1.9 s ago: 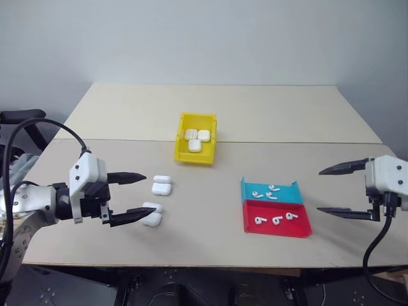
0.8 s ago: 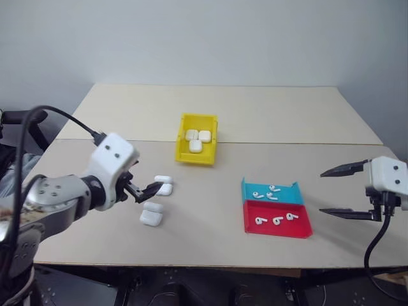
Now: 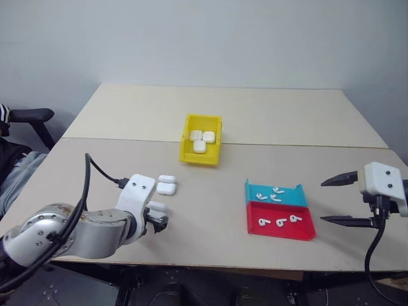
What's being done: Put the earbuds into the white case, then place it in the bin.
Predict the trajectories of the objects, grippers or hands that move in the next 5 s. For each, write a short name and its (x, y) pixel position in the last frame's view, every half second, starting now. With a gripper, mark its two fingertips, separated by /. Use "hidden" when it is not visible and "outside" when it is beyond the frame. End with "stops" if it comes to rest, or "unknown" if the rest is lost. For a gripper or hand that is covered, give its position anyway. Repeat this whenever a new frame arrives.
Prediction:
white earbud charging case: (156, 215) (156, 215) (156, 215) (156, 215) (156, 215) (169, 164) (198, 175) (198, 199) (201, 205) stops
left gripper: (142, 215)/(166, 223) (143, 217)/(168, 223) (144, 217)/(170, 223) (145, 218)/(168, 223) (145, 218)/(166, 222) (160, 162)/(183, 172) (192, 168)/(212, 188) (194, 189)/(211, 216) (196, 191)/(213, 222) stops
right gripper: (321, 185)/(320, 218) (326, 186)/(325, 219) (326, 186)/(324, 219) (326, 186)/(324, 219) (327, 186)/(324, 219) (322, 172)/(318, 206) (297, 177)/(301, 212) (282, 200)/(291, 226) (284, 208)/(289, 228) (284, 211)/(286, 228) (284, 212)/(286, 228)

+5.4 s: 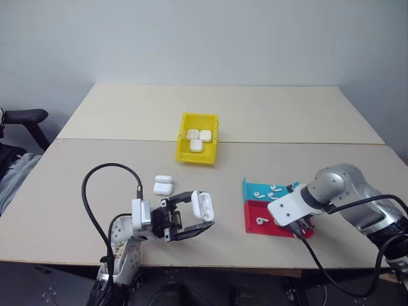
right gripper: (284, 212)/(287, 228) (283, 213)/(287, 227) (283, 214)/(287, 225) (283, 216)/(286, 224) (282, 217)/(286, 223) (283, 214)/(289, 226) (283, 214)/(291, 228) (281, 215)/(289, 228) (281, 218)/(287, 227) (280, 218)/(285, 225) (280, 206)/(286, 216)

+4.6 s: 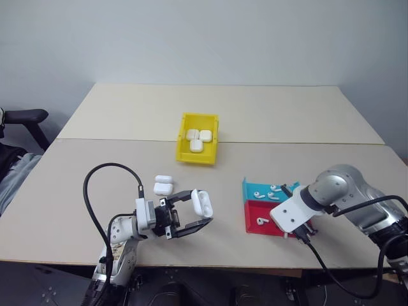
white earbud charging case: (202, 203) (202, 204) (203, 205) (203, 205) (204, 205) (206, 206) (205, 205) (206, 199) (210, 189) (216, 178) (217, 181)
white earbud: (261, 221) (261, 221) (261, 221) hidden hidden hidden hidden (265, 172) (256, 157) (241, 148) (227, 159)
left gripper: (198, 192)/(214, 219) (198, 192)/(214, 219) (198, 193)/(214, 220) (199, 193)/(215, 220) (200, 193)/(215, 220) (201, 194)/(216, 221) (201, 193)/(217, 220) (201, 188)/(218, 214) (205, 177)/(223, 205) (211, 166)/(230, 199) (211, 168)/(231, 203)
right gripper: (280, 218)/(284, 225) (280, 203)/(287, 214) (263, 212)/(266, 220) (259, 212)/(264, 223) (256, 212)/(263, 226) (257, 213)/(263, 225) (258, 216)/(262, 224) (262, 187)/(262, 195) (254, 151)/(253, 163) (237, 141)/(236, 156) (224, 152)/(223, 167)

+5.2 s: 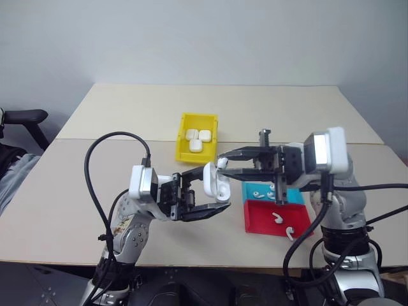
white earbud charging case: (217, 182) (214, 187) (204, 201) (198, 213) (199, 212) stops
white earbud: (222, 164) (218, 174) (207, 193) (200, 205) (201, 204) stops
left gripper: (212, 169)/(231, 204) (209, 173)/(227, 207) (200, 188)/(215, 217) (195, 200)/(207, 228) (196, 200)/(208, 227) (196, 199)/(210, 226) stops
right gripper: (218, 156)/(217, 171) (225, 161)/(227, 182) (247, 165)/(251, 189) (261, 170)/(266, 187) (252, 175)/(259, 190) (244, 180)/(252, 193) (246, 182)/(255, 194) (248, 183)/(258, 196) (247, 186)/(257, 197) (247, 188)/(257, 197) (248, 190)/(256, 197)

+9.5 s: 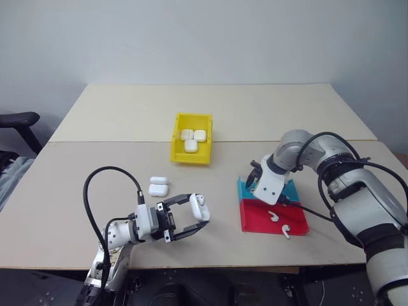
white earbud charging case: (200, 207) (200, 207) (200, 207) (204, 199) (214, 179) (229, 166) (235, 164) (234, 165) (231, 167) (236, 172) (240, 166)
white earbud: (201, 200) (201, 200) (201, 200) (205, 191) (216, 171) (231, 158) (238, 155) (237, 156) (234, 159) (232, 163) hidden
white earbud: (254, 193) (254, 193) (254, 193) (258, 178) (266, 140) (266, 133) (252, 156) (242, 169) (238, 174) (241, 178) (249, 180)
left gripper: (196, 196)/(210, 221) (196, 196)/(210, 221) (196, 196)/(210, 221) (199, 188)/(215, 214) (209, 169)/(229, 195) (222, 156)/(244, 185) (228, 153)/(250, 185) (228, 154)/(248, 186) (225, 156)/(244, 188) (228, 160)/(247, 189) (231, 154)/(251, 181)
right gripper: (246, 188)/(262, 196) (247, 189)/(260, 196) (249, 190)/(258, 195) (254, 174)/(259, 181) (265, 135)/(263, 147) (265, 128)/(259, 141) (252, 150)/(245, 164) (244, 159)/(238, 177) (247, 152)/(240, 175) (236, 152)/(234, 166) (219, 160)/(221, 164)

